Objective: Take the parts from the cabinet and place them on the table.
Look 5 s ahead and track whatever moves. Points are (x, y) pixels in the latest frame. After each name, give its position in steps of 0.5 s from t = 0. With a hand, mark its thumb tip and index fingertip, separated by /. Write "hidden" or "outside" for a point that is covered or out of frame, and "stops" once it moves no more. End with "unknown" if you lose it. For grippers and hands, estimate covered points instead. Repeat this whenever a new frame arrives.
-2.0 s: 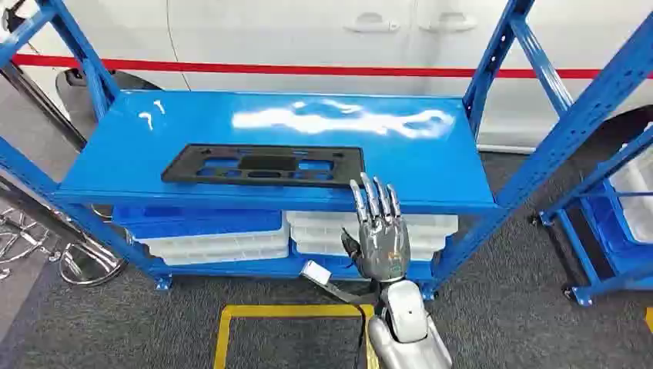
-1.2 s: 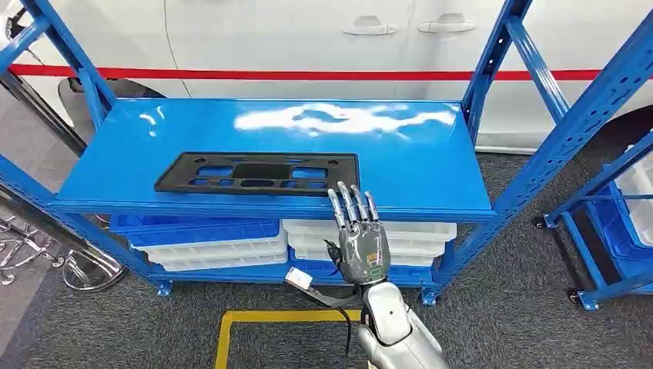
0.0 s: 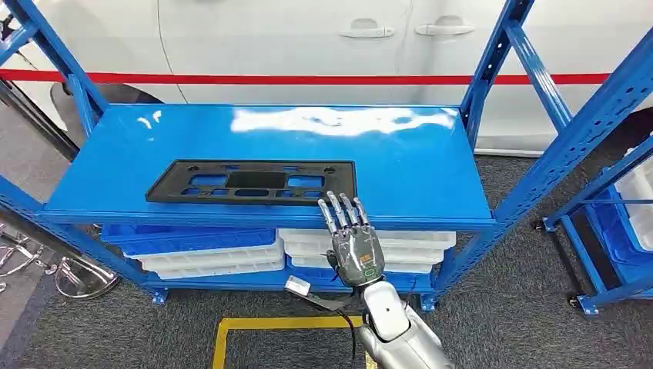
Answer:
black license plate holder: (253, 182) (267, 187) (265, 197) (260, 208) (250, 217) (260, 218) (250, 222) (256, 224) (262, 225) stops
right robot hand: (328, 252)/(320, 201) (326, 252)/(319, 201) (327, 249)/(319, 199) (327, 247)/(318, 197) (325, 249)/(316, 198) (318, 253)/(307, 202) (310, 258)/(298, 206) (308, 264)/(293, 213) (306, 270)/(289, 220) (308, 270)/(291, 219) (315, 260)/(305, 205)

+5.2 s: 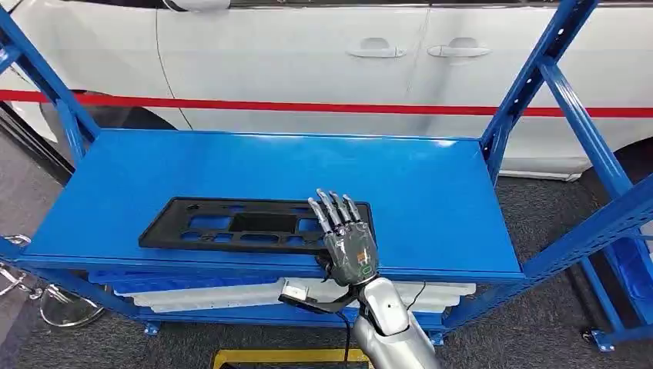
black license plate holder: (259, 226) (261, 225) (259, 224) (260, 227) (255, 233) (256, 225) (255, 207) (251, 187) (193, 252) (191, 312) (209, 328)
right robot hand: (318, 256)/(310, 200) (329, 252)/(327, 194) (333, 250)/(333, 207) (332, 246)/(332, 223) (332, 245)/(330, 226) (338, 244)/(336, 225) (351, 242)/(348, 220) (347, 246)/(347, 225) (318, 271)/(321, 249) (319, 288)/(317, 264) (321, 291)/(317, 269)

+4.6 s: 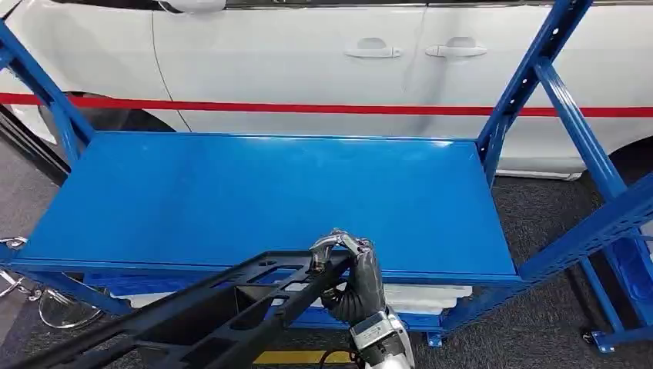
black license plate holder: (194, 322) (213, 329) (219, 331) (225, 335) (233, 339) (227, 338) (228, 339) (226, 337) (221, 334) (223, 334) (228, 336)
right robot hand: (321, 291)/(317, 266) (321, 291)/(316, 270) (323, 299)/(317, 277) (326, 308)/(320, 286) (330, 318)/(325, 295) (330, 318)/(325, 296) (331, 320)/(326, 299) (333, 320)/(329, 297) (338, 319)/(334, 295) (341, 320)/(339, 294) (343, 321)/(341, 294)

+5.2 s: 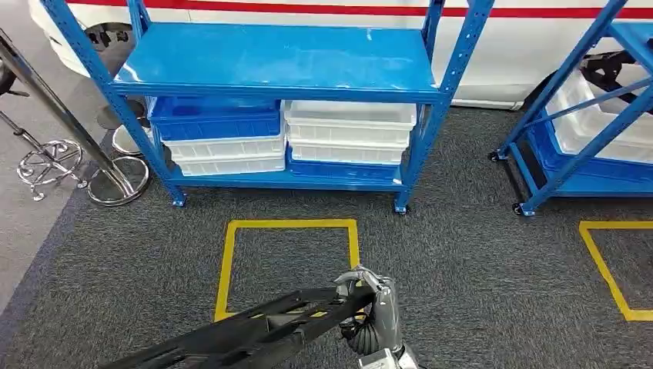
black license plate holder: (231, 337) (241, 341) (241, 343) (243, 347) (218, 333) (215, 334) (215, 342) (215, 346) (224, 345) (236, 351) (235, 352)
right robot hand: (343, 321)/(342, 295) (346, 326)/(343, 301) (340, 323)/(336, 298) (338, 325)/(333, 301) (339, 319)/(332, 282) (314, 309)/(303, 272) (303, 314)/(287, 279) (300, 317)/(284, 283) (307, 319)/(293, 285) (312, 323)/(299, 291) (314, 325)/(303, 292)

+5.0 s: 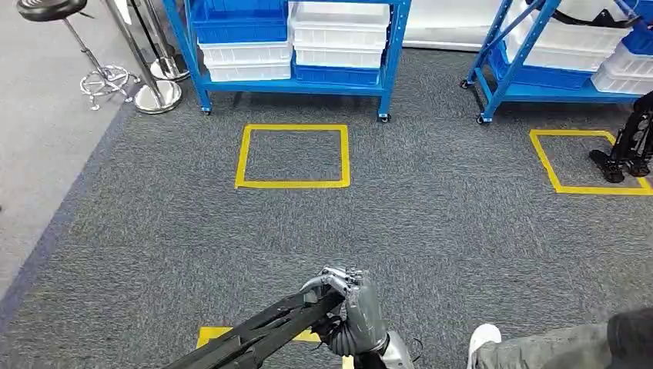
right robot hand: (314, 325)/(303, 292) (317, 325)/(305, 293) (319, 327)/(308, 295) (321, 326)/(310, 292) (319, 328)/(308, 295) (321, 328)/(310, 294) (322, 329)/(312, 295) (324, 329)/(315, 294) (328, 330)/(318, 294) (331, 331)/(322, 294) (335, 332)/(328, 295)

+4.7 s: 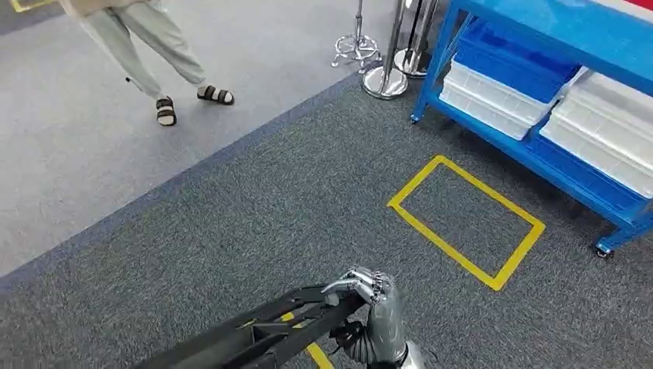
black license plate holder: (229, 345) (224, 342) (220, 339) (219, 338) (217, 337) stops
right robot hand: (333, 331)/(324, 295) (337, 332)/(331, 295) (341, 332)/(336, 296) (344, 333)/(339, 296) stops

